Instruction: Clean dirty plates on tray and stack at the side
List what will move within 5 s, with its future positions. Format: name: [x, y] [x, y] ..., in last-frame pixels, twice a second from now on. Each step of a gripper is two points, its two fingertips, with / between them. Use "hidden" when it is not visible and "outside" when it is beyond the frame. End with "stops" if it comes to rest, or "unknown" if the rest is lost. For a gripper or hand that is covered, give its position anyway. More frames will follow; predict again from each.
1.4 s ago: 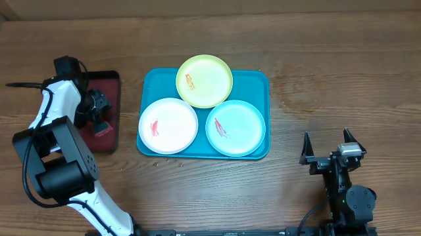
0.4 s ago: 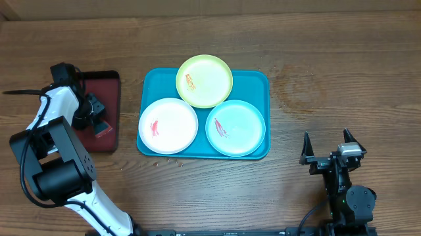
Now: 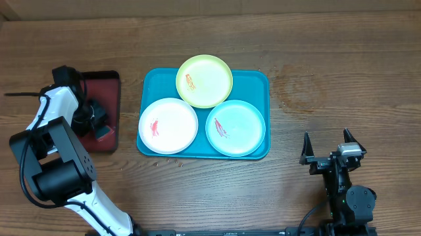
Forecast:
pink and dark green sponge: [101, 127] [102, 127] [102, 128] [102, 127] [100, 126] [88, 111] [88, 112] [91, 117] [90, 116] [89, 94] [145, 106]
robot's left gripper: [85, 134]/[103, 120] [100, 135]/[106, 131] [91, 141]/[114, 121] [88, 136]/[109, 119] [98, 129]/[98, 129] [82, 109]/[82, 109] [82, 109]/[82, 109] [71, 100]/[71, 100] [81, 111]/[82, 111] [81, 88]/[82, 88] [154, 106]/[155, 106]

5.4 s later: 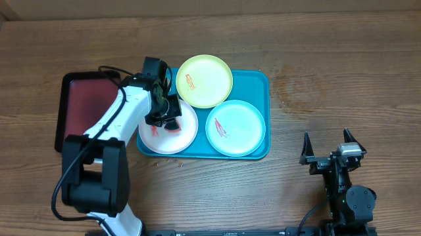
robot's left gripper: [171, 118]/[173, 117] [156, 114]/[166, 111] [137, 100]/[167, 89] [136, 100]/[166, 89] [136, 100]/[166, 89] [136, 101]/[166, 90] [135, 104]/[165, 93] [134, 105]/[165, 93] [139, 103]/[161, 95] [152, 115]/[169, 109] [166, 118]/[178, 114]
robot's right gripper: [307, 133]/[344, 130] [306, 133]/[344, 130] [306, 133]/[344, 130] [300, 140]/[341, 123] [302, 109]/[342, 90] [248, 86]/[263, 80] [205, 84]/[217, 79] [191, 104]/[201, 101] [194, 116]/[202, 114] stops

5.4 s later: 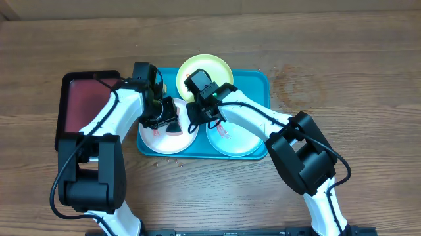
pink and dark green sponge: [174, 121] [170, 123] [157, 128] [161, 122] [163, 122] [148, 120] [119, 105] [96, 114] [97, 118] stops
white plate: [169, 126] [169, 126] [169, 126] [169, 125] [168, 124] [169, 125] [169, 119] [165, 100] [169, 87] [172, 84] [176, 94]
robot's left gripper: [166, 122]/[176, 118] [168, 123]/[171, 122] [150, 129]/[151, 129] [154, 116]/[154, 116] [166, 123]/[166, 123] [137, 127]/[138, 127] [113, 95]/[114, 95] [89, 113]/[89, 113] [89, 116]/[89, 115] stops
robot's right gripper: [196, 117]/[199, 116] [197, 117]/[200, 116] [197, 118]/[200, 117] [197, 117]/[199, 117] [197, 117]/[199, 117] [197, 117]/[198, 117] [195, 112]/[195, 112] [188, 80]/[188, 80] [186, 72]/[186, 72] [178, 72]/[178, 72] [186, 79]/[186, 79]

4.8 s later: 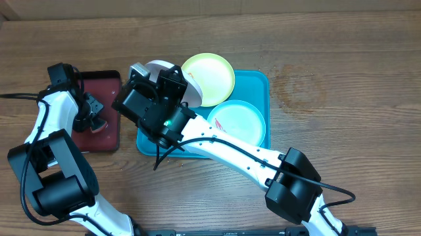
pink and dark green sponge: [97, 120] [97, 120] [97, 120] [96, 119] [94, 110] [97, 112] [95, 109] [93, 106] stops
white plate: [173, 84] [210, 81] [284, 58] [306, 85] [302, 86] stops
yellow plate: [207, 80] [207, 80] [207, 80] [207, 80] [207, 80] [206, 80] [203, 81] [200, 83] [195, 85] [181, 94] [170, 102]
robot's left gripper: [89, 119]/[89, 118] [89, 119]/[89, 119] [89, 119]/[89, 119] [89, 118]/[89, 118] [87, 107]/[87, 107] [92, 113]/[92, 113] [84, 99]/[84, 99] stops
robot's right gripper: [181, 70]/[181, 70] [227, 58]/[227, 58] [334, 64]/[334, 64] [331, 89]/[337, 92] [303, 56]/[325, 65] [252, 55]/[278, 53] [227, 60]/[252, 55] [223, 77]/[237, 72] [213, 88]/[217, 86] [195, 92]/[203, 87] [192, 91]/[201, 86]

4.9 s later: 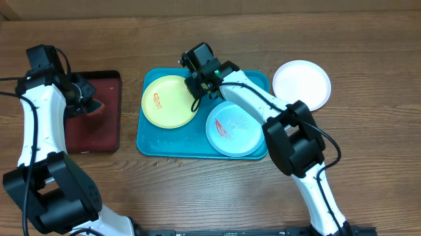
pink and dark green sponge: [91, 103] [105, 102] [151, 92] [168, 98] [154, 104] [169, 105] [147, 107] [114, 105] [87, 104] [83, 111] [81, 113]
yellow plate: [170, 102] [170, 103] [169, 106] [169, 107] [169, 107] [168, 107] [169, 107] [169, 103] [170, 93] [173, 70] [195, 63]
robot's left gripper: [86, 99]/[86, 99] [101, 97]/[101, 97] [149, 86]/[150, 86] [166, 99]/[166, 99] [142, 106]/[143, 106] [168, 102]/[169, 102] [142, 118]/[142, 118] [106, 90]/[106, 90] [79, 105]/[79, 104] [74, 113]/[74, 112] [74, 112]/[75, 112]
robot's right gripper: [192, 89]/[201, 83] [195, 91]/[195, 91] [195, 97]/[195, 97] [196, 98]/[196, 98] [196, 98]/[196, 98] [195, 98]/[195, 98] [196, 98]/[196, 98] [200, 96]/[201, 96] [186, 74]/[186, 74] [178, 55]/[178, 55] [218, 54]/[218, 54]

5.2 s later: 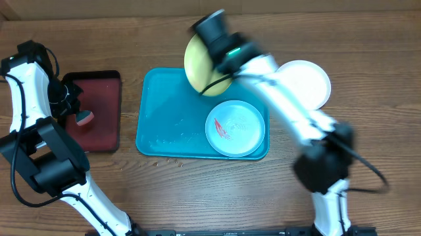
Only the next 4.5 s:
pink and dark green sponge: [82, 113] [82, 111] [83, 111] [83, 111] [84, 110] [84, 110] [84, 110] [87, 109] [105, 103] [123, 98]
yellow plate: [209, 64] [312, 50] [306, 76] [302, 85] stops
light blue plate: [235, 128] [235, 128] [235, 128] [235, 128] [235, 128] [235, 128] [235, 128] [231, 128] [212, 123] [194, 118]
robot's left gripper: [75, 111]/[76, 111] [77, 110]/[77, 110] [77, 110]/[77, 110] [78, 109]/[78, 109] [78, 109]/[78, 109] [78, 109]/[78, 109] [78, 109]/[78, 109] [78, 109]/[78, 109] [86, 104]/[86, 104] [117, 96]/[117, 96]
robot's right gripper: [240, 46]/[240, 46] [347, 60]/[347, 60] [325, 84]/[334, 88] [281, 82]/[296, 82] [239, 101]/[255, 90] [242, 104]/[258, 93] [246, 112]/[261, 101] [253, 113]/[254, 112] [232, 106]/[232, 106] [215, 105]/[216, 105]

